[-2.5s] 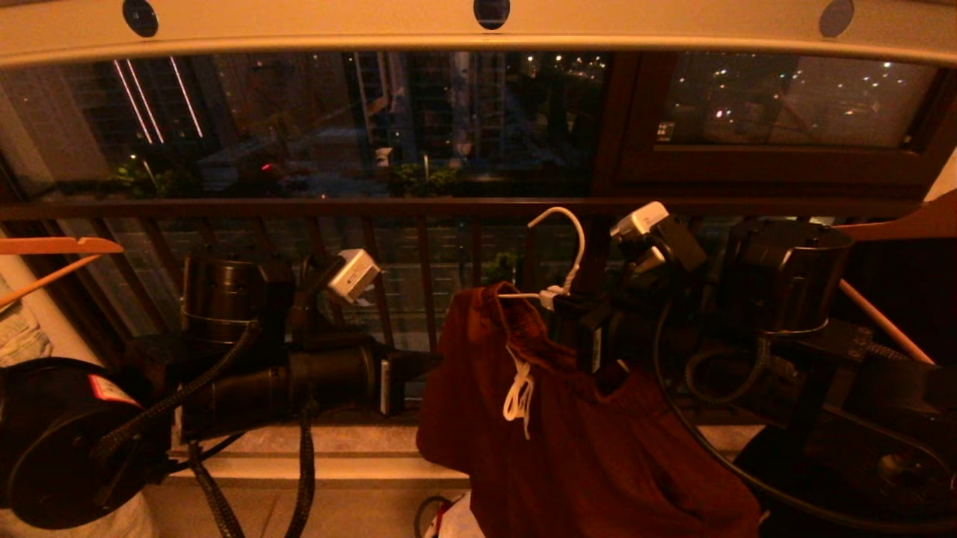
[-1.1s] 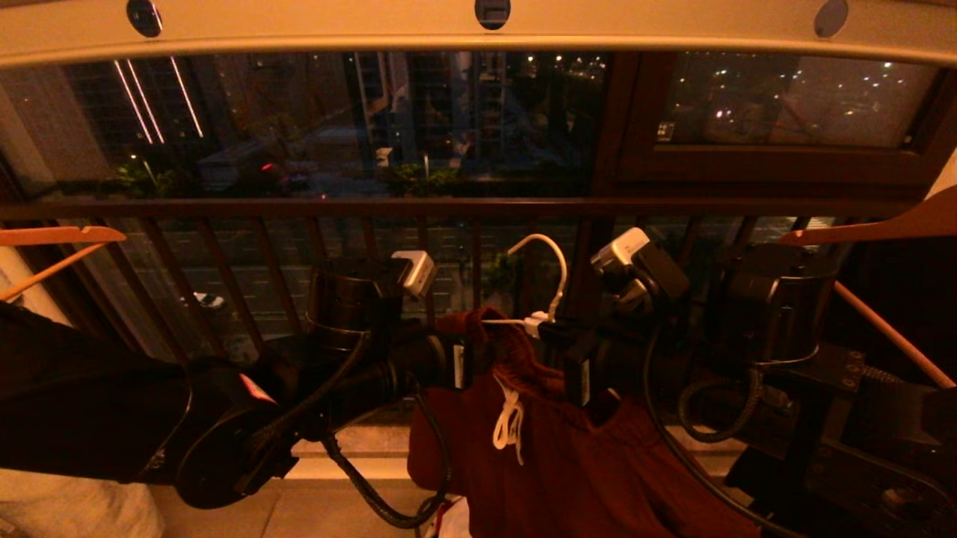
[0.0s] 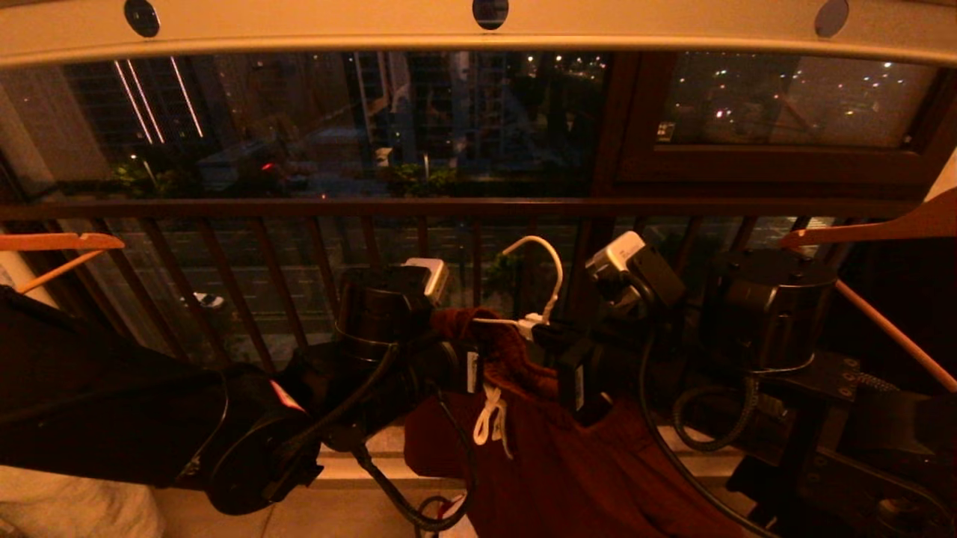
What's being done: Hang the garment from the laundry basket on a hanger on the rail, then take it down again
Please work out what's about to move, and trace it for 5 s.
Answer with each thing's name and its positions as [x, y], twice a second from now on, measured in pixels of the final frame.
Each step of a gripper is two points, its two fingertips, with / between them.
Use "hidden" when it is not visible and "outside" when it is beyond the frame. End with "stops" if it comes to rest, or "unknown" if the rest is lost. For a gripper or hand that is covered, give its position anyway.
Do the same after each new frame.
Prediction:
dark red drawstring shorts: [562, 448] [550, 442] [544, 433] [544, 430] [541, 427] [544, 425] [541, 421] [538, 418] [535, 416] [533, 418] [508, 425]
white wire hanger: [544, 356] [538, 354] [532, 351] [532, 351] [531, 350] [531, 350] [529, 349] [528, 348] [526, 346] [524, 344] [521, 327]
robot's left gripper: [469, 336]/[472, 336] [457, 323]/[461, 323] [449, 305]/[453, 305] [445, 297]/[449, 297] [440, 289]/[443, 289] [433, 285]/[436, 285] [425, 278]/[428, 277] [415, 267]/[418, 266] [404, 260]/[407, 259] [406, 272]/[409, 271] [419, 285]/[421, 284]

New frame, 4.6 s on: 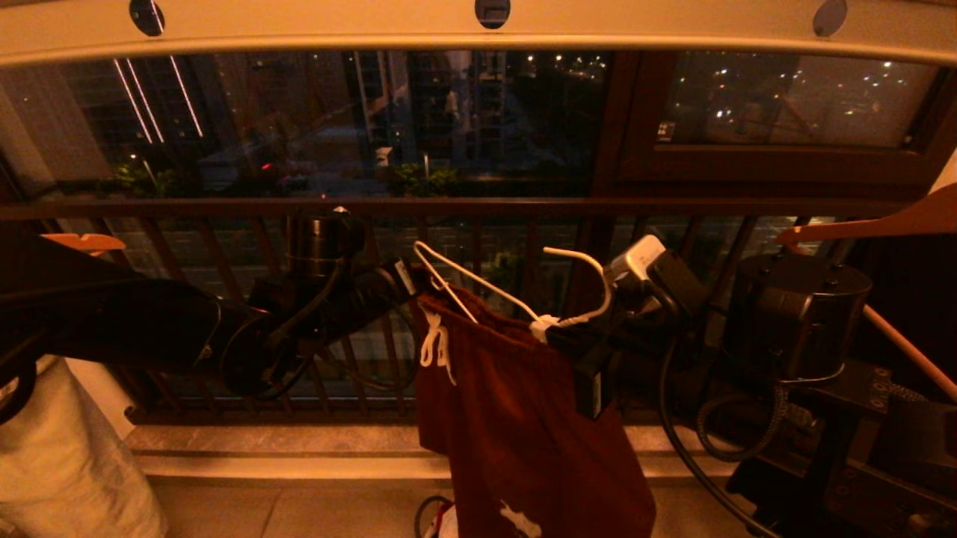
dark red drawstring shorts: [532, 418] [507, 428] [504, 441] [510, 456] [474, 463] [459, 468] [461, 486] [448, 502] [454, 512] [458, 515] [462, 515]
white wire hanger: [523, 344] [521, 325] [519, 318] [526, 306] [532, 308] [547, 312] [569, 318] [577, 320] [578, 320] [581, 317] [586, 313]
robot's left gripper: [406, 275]/[409, 274] [423, 287]/[425, 286] [446, 310]/[449, 309] [450, 330]/[453, 329] [458, 356]/[461, 356] [458, 364]/[461, 364] [457, 383]/[460, 383] [450, 413]/[453, 413] [458, 435]/[461, 435] [465, 442]/[467, 443] [473, 444]/[475, 444]
robot's right gripper: [534, 325]/[536, 323] [532, 324]/[534, 322] [528, 312]/[531, 311] [534, 296]/[536, 294] [536, 288]/[538, 287] [547, 290]/[549, 289] [578, 299]/[580, 298] [582, 299]/[584, 298] [583, 300]/[585, 298] [584, 298]/[586, 297] [590, 292]/[592, 291]

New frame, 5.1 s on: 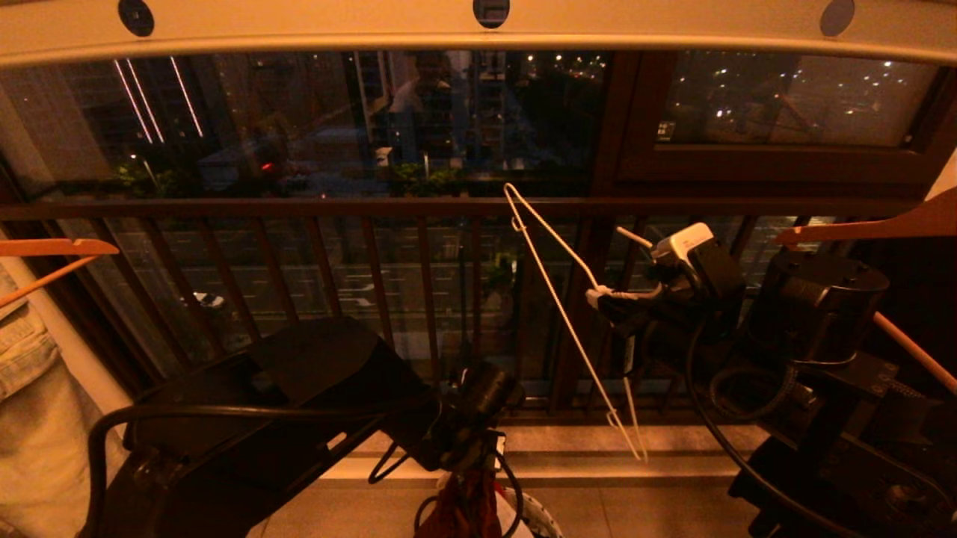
dark red drawstring shorts: [462, 516] [464, 516] [467, 516] [473, 516] [480, 517] [486, 517] stops
white wire hanger: [586, 312] [589, 310] [591, 307] [592, 306] [592, 306] [593, 306] [595, 306] [593, 314] [590, 323] [605, 346] [631, 379]
robot's left gripper: [475, 444]/[477, 445] [480, 447]/[483, 447] [483, 443]/[486, 444] [484, 439]/[486, 440] [488, 432]/[491, 433] [471, 430]/[504, 440] [461, 441]/[485, 448] [452, 451]/[454, 452] [420, 448]/[423, 449] [406, 413]/[409, 414] [410, 408]/[413, 409]
robot's right gripper: [590, 292]/[593, 291] [592, 290]/[595, 288] [595, 287]/[597, 286] [596, 286]/[598, 285] [596, 286]/[598, 285] [596, 286]/[598, 284] [597, 285]/[599, 284] [596, 291]/[598, 290] [594, 300]/[597, 299] [604, 318]/[606, 317] [641, 346]/[643, 344]

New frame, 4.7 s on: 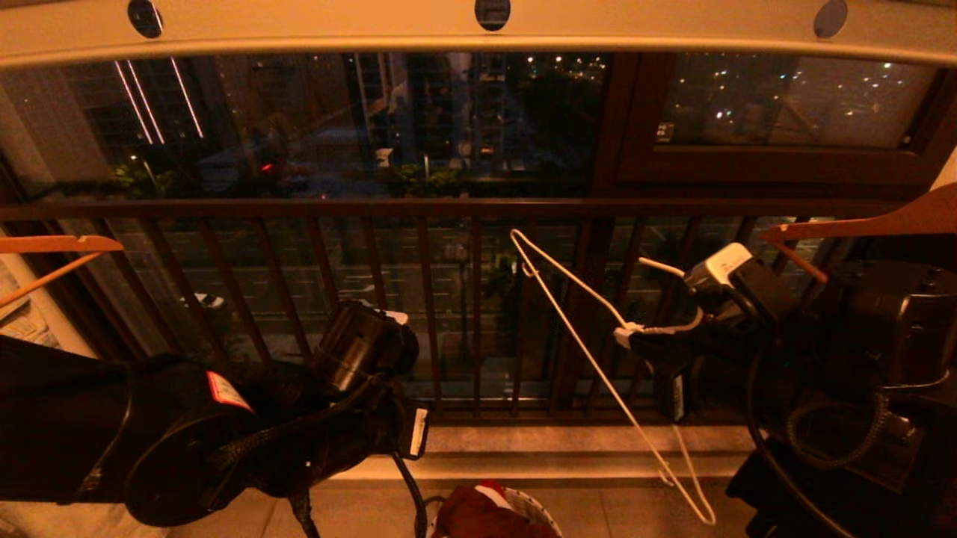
white wire hanger: [615, 359] [642, 395] [630, 395] [592, 363] [576, 304] [552, 254] [527, 222] [512, 205] [521, 204] stops
robot's left gripper: [405, 407]/[408, 407] [409, 406]/[411, 407] [391, 408]/[394, 408] [357, 397]/[360, 398] [340, 383]/[343, 384] [340, 389]/[344, 390] [336, 401]/[340, 403] [335, 400]/[338, 401] [334, 399]/[337, 401] [337, 403]/[340, 404] [341, 407]/[344, 409]
robot's right gripper: [620, 330]/[622, 329] [652, 367]/[654, 365] [639, 368]/[642, 365] [594, 332]/[597, 329] [573, 266]/[577, 264] [543, 200]/[547, 198] [503, 170]/[507, 168] [490, 155]/[494, 154] [497, 159]/[500, 158] [496, 157]/[500, 155] [490, 155]/[494, 153]

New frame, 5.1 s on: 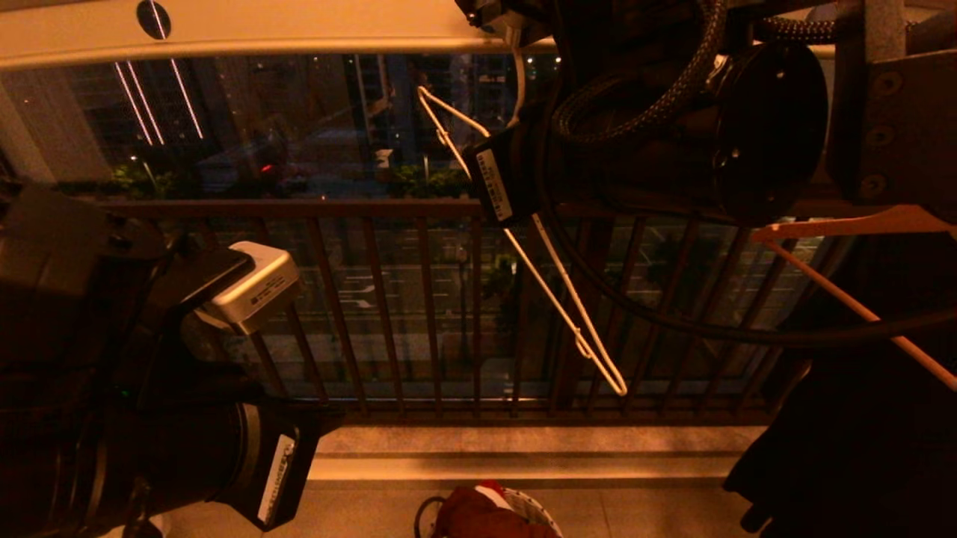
white wire hanger: [522, 199] [530, 229] [539, 260] [543, 286] [529, 299] [516, 311] [515, 315] [517, 317] [515, 317] [507, 317] [494, 317]
robot's left gripper: [341, 407]/[344, 409] [343, 415]/[346, 416] [345, 416]/[348, 418] [345, 418]/[348, 419] [343, 415]/[347, 417] [348, 419]/[351, 421] [345, 417]/[348, 419] [277, 413]/[280, 416] [134, 434]/[138, 435] outside outside
robot's right gripper: [491, 155]/[495, 154] [495, 158]/[498, 157] [475, 167]/[518, 145] [464, 156]/[549, 117] [481, 190]/[593, 129] [600, 200]/[685, 147] [669, 199]/[671, 198] [753, 248]/[755, 247] [883, 280]/[885, 279] outside outside

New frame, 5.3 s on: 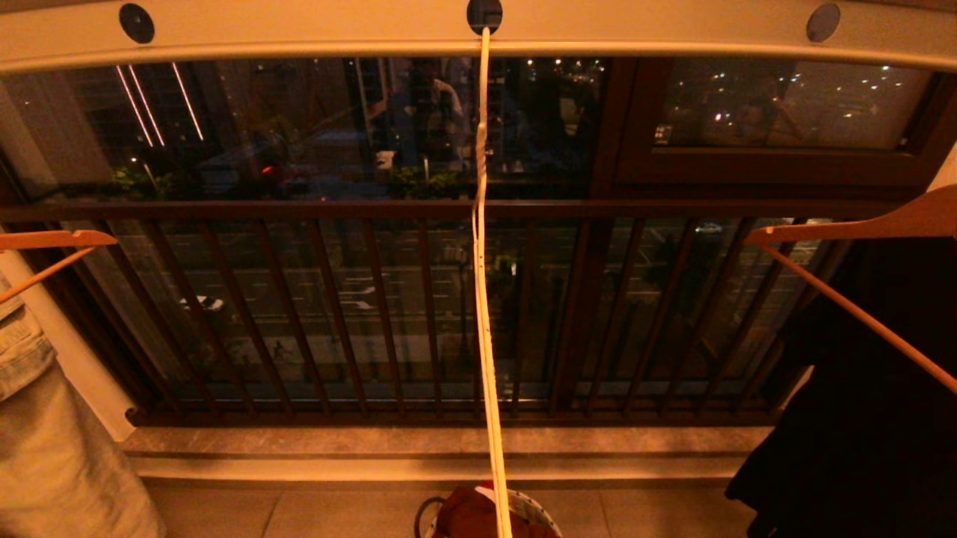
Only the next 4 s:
white wire hanger: [487, 317] [484, 317] [480, 316] [481, 315] [476, 317] [473, 317] [465, 317] [470, 312] [458, 313]

